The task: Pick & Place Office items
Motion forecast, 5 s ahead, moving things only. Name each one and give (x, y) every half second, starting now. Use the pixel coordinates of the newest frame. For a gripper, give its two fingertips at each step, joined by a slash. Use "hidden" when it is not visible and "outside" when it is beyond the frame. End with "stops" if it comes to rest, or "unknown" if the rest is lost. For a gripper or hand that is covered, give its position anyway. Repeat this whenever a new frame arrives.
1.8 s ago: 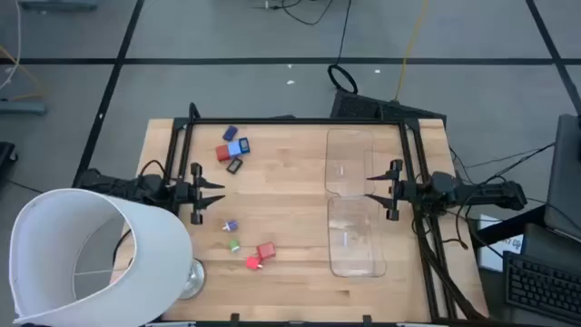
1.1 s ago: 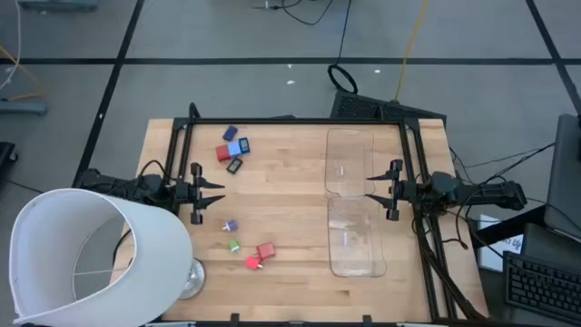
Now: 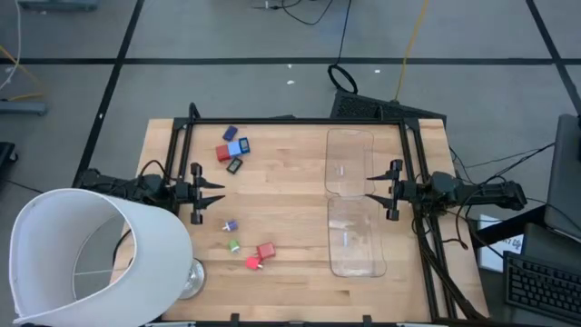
robot's left gripper: (226, 188)/(226, 196) (226, 188)/(226, 196) (226, 188)/(226, 196) (225, 190)/(225, 198) (223, 183)/(222, 189) (215, 159)/(217, 163) (215, 157)/(225, 164) (210, 153)/(225, 155) (220, 148)/(234, 151) (212, 152)/(226, 156) (205, 150)/(219, 154)

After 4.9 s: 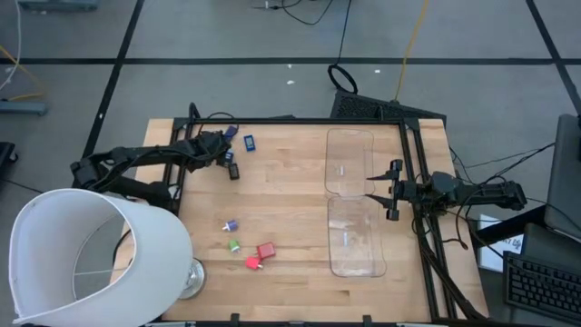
robot's left gripper: (204, 150)/(219, 154) (204, 147)/(218, 152) (208, 151)/(221, 158) (205, 153)/(219, 158) (208, 159)/(223, 166) (210, 157)/(225, 162) (214, 151)/(230, 155) (202, 157)/(218, 161) (210, 153)/(226, 157) stops

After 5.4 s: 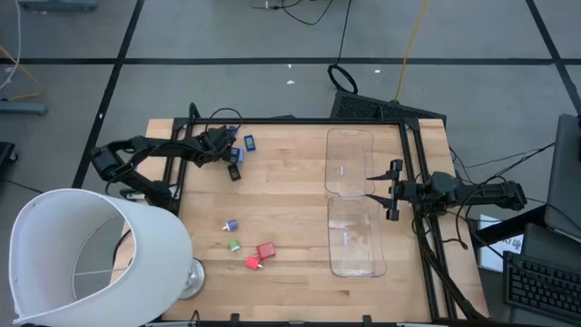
red charger: hidden hidden (243, 161) (265, 191) (277, 204) (282, 206) (288, 209) (294, 219) (300, 234) (306, 248) (309, 254)
robot's left gripper: (214, 152)/(225, 154) (219, 145)/(229, 148) (242, 158)/(249, 166) (268, 194)/(269, 205) (283, 209)/(282, 220) (284, 210)/(282, 220) (286, 208)/(285, 216) (303, 221)/(301, 229) (309, 223)/(305, 231) (295, 235)/(294, 237) (298, 227)/(297, 234)
robot's right gripper: (364, 196)/(365, 183) (364, 196)/(365, 183) (364, 196)/(365, 183) (364, 196)/(365, 183) (365, 199)/(365, 186) (372, 202)/(368, 189) (355, 199)/(354, 185) (320, 216)/(319, 196) (312, 226)/(309, 206) (322, 222)/(321, 202) (322, 220)/(321, 200)

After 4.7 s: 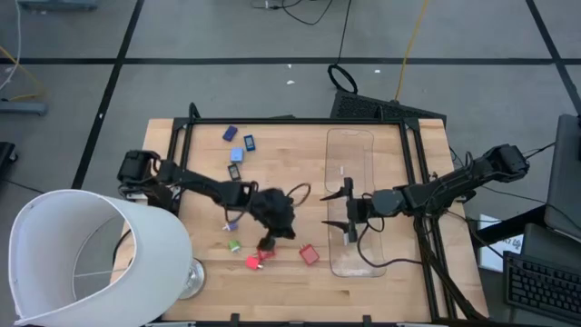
red charger: (309, 254) (309, 254) (309, 254) (309, 254) (302, 235) (287, 216) (282, 214) (282, 217) (284, 219) hidden (288, 193)
robot's left gripper: (296, 235)/(295, 237) (299, 221)/(297, 233) (304, 237)/(296, 252) (315, 240)/(307, 254) (306, 217)/(302, 232) (288, 199)/(285, 215) (278, 206)/(275, 221) (277, 209)/(274, 224) (283, 214)/(281, 221) (282, 205)/(280, 212) (283, 189)/(283, 197)
robot's right gripper: (322, 221)/(321, 201) (326, 215)/(326, 194) (342, 205)/(342, 183) (342, 206)/(341, 185) (342, 206)/(341, 185) (342, 206)/(341, 185) (342, 207)/(341, 185) (342, 207)/(341, 185) (341, 207)/(341, 186) (336, 209)/(335, 189) (305, 204)/(308, 185)

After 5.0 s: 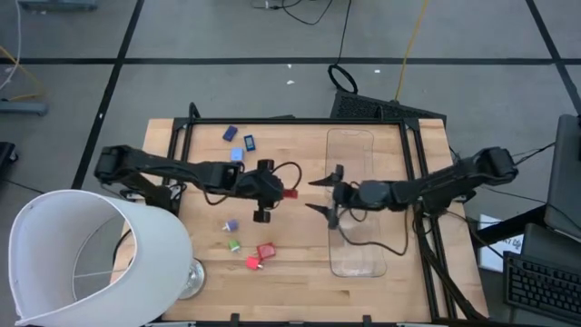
red charger: (288, 193) (291, 199) (291, 197) (300, 193) (326, 174) (342, 159) (351, 156) (354, 157) (354, 157) (355, 164) (357, 170)
robot's left gripper: (283, 189)/(283, 197) (287, 193)/(287, 201) (289, 191)/(288, 202) (278, 181)/(275, 208) (266, 174)/(266, 197) (259, 166)/(262, 186) stops
robot's right gripper: (305, 204)/(308, 185) (290, 205)/(293, 187) (291, 201)/(292, 194) (299, 198)/(299, 190) (329, 177)/(331, 170) (342, 161)/(346, 156) (351, 158)/(355, 155) stops

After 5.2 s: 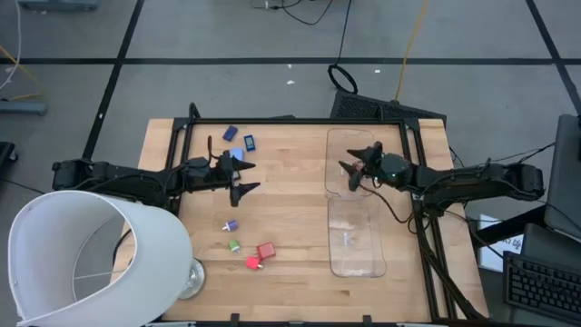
small purple charger: (231, 225) (231, 225) (231, 225) (231, 225) (231, 225) (233, 224) (238, 223) (258, 205) (272, 188) (279, 187) (285, 191)
robot's left gripper: (257, 166)/(261, 183) (252, 197)/(253, 213) (229, 213)/(233, 231) (227, 213)/(231, 231) (227, 215)/(231, 231) (232, 220)/(233, 228) (238, 217)/(239, 224) (264, 200)/(265, 208) (273, 182)/(274, 190) (291, 190)/(292, 198) (295, 192)/(295, 201)
robot's right gripper: (338, 161)/(345, 152) (333, 185)/(334, 170) (333, 187)/(333, 173) (333, 187)/(333, 173) (333, 187)/(333, 173) (333, 187)/(333, 173) (332, 185)/(333, 171) (315, 194)/(316, 180) (304, 197)/(305, 183) (295, 194)/(296, 181) (295, 203)/(296, 185)

